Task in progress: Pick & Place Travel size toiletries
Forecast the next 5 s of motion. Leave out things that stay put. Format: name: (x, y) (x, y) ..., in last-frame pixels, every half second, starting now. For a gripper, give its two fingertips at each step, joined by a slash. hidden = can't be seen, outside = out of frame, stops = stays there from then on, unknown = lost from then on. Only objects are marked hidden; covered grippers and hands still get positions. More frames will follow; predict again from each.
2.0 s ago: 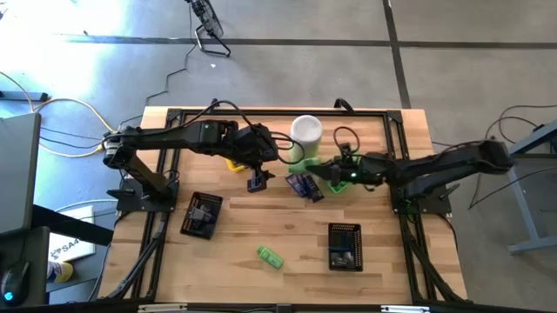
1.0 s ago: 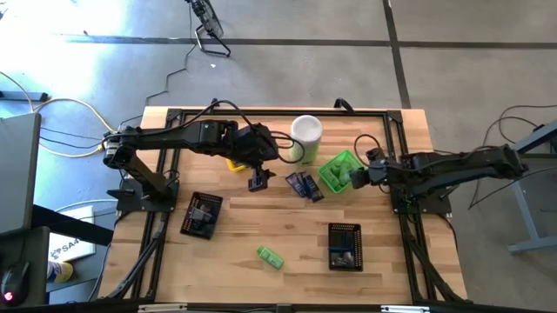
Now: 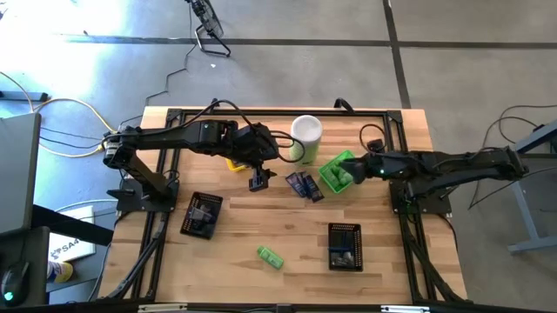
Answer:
robot's left gripper: (274, 157)/(275, 174) (272, 155)/(277, 170) (272, 181)/(273, 187) (273, 185)/(273, 186) (275, 190)/(275, 191) (249, 176)/(249, 176) (231, 171)/(231, 171) (230, 174)/(230, 175) stops
robot's right gripper: (338, 164)/(343, 161) (332, 173)/(331, 169) (326, 179)/(326, 175) (319, 178)/(319, 175) (316, 178)/(316, 178) (302, 174)/(302, 174) (298, 188)/(298, 188) (295, 196)/(295, 196) (287, 200)/(287, 200) (277, 196)/(277, 196) (278, 198)/(282, 194)

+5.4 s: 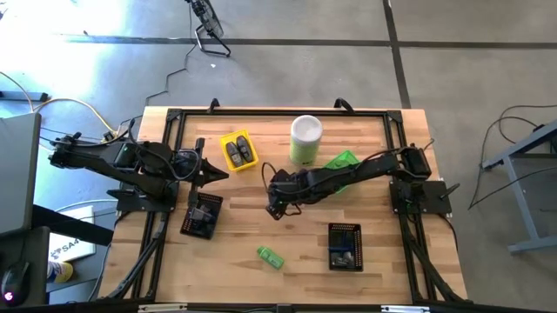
robot's right gripper: (274, 201)/(286, 190) (284, 197)/(297, 189) (294, 194)/(306, 187) (293, 198)/(305, 191) (286, 197)/(299, 192) (286, 194)/(297, 191) (287, 196)/(296, 194) (284, 193)/(293, 192) (285, 194)/(292, 193) (285, 201)/(291, 198) (286, 206)/(290, 201)

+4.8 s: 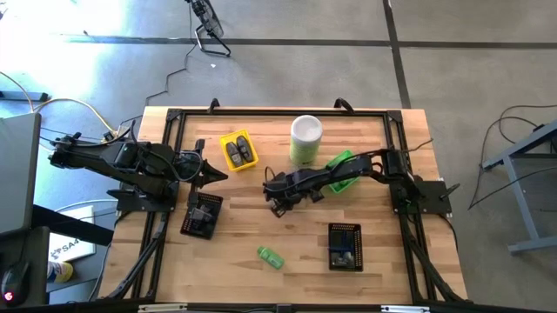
robot's right gripper: (286, 205)/(290, 201) (286, 206)/(290, 201) (278, 205)/(282, 198) (270, 204)/(271, 202) (268, 201)/(275, 193) (267, 208)/(277, 197) (267, 211)/(276, 201) (264, 209)/(273, 197) (265, 210)/(273, 199) stops

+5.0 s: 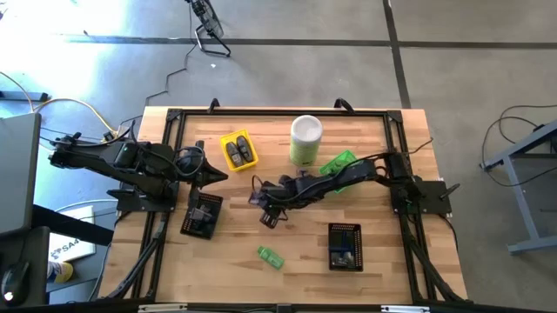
dark purple sachet: (260, 199) (255, 176) (257, 162) (254, 164) (252, 166) (252, 166) (252, 166) (252, 166) (252, 166) (244, 173) (222, 190)
robot's left gripper: (228, 176)/(228, 177) (230, 176)/(230, 176) (236, 172)/(237, 178) (233, 160)/(238, 168) (238, 156)/(243, 161) (250, 160)/(254, 166) (251, 160)/(254, 164) (253, 161)/(253, 162) (253, 161)/(253, 161) (252, 161)/(252, 161) (227, 163)/(227, 163)
robot's right gripper: (266, 207)/(269, 201) (264, 184)/(268, 178) (265, 171)/(269, 165) (265, 172)/(269, 165) (261, 175)/(264, 168) (261, 175)/(264, 168) (261, 175)/(264, 168) (261, 175)/(264, 168) (261, 176)/(264, 168) (260, 185)/(268, 166) (271, 169)/(282, 148)

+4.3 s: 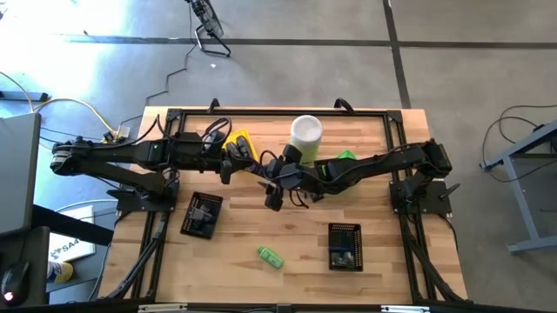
dark purple sachet: (252, 167) (231, 183) (210, 200) (197, 212) (196, 217) (196, 223) (194, 228) stops
robot's left gripper: (253, 162)/(253, 162) (239, 158)/(239, 158) (211, 179)/(211, 179) (195, 200)/(195, 200) (199, 211)/(199, 211) (199, 212)/(200, 214) (197, 208)/(201, 213) (222, 195)/(222, 196) (243, 182)/(243, 183) (248, 168)/(248, 169) (236, 153)/(237, 154)
robot's right gripper: (258, 182)/(264, 168) (269, 176)/(278, 154) (271, 168)/(282, 148) (272, 162)/(282, 143) (272, 158)/(283, 141) (273, 157)/(283, 140) (273, 158)/(283, 140) (272, 162)/(282, 144) (273, 164)/(280, 148) (273, 166)/(280, 152) (276, 157)/(283, 143)

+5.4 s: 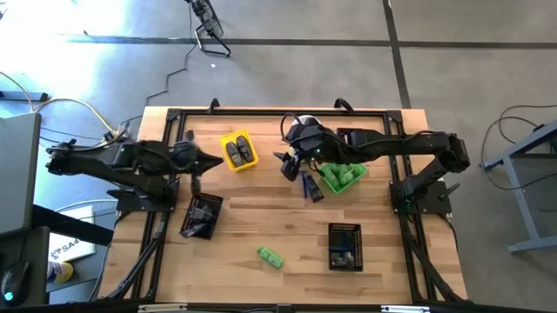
small light green bottle: (344, 175) (344, 175) hidden hidden (344, 175) (344, 174) (346, 172) (349, 169) (352, 166) stops
green plastic basket: (342, 171) (342, 171) (342, 171) (342, 171) (342, 171) (342, 171) (344, 170) (347, 167) (350, 164) stops
robot's left gripper: (224, 159)/(224, 159) (195, 159)/(195, 159) (193, 161)/(193, 162) stops
robot's right gripper: (275, 153)/(283, 140) (269, 158)/(277, 148) (262, 168)/(265, 165) (262, 186)/(262, 186) (296, 190)/(296, 190) (302, 199)/(302, 199) (321, 197)/(321, 197) (328, 194)/(328, 194) (339, 181)/(339, 181) (332, 182)/(332, 182) (315, 186)/(315, 186)

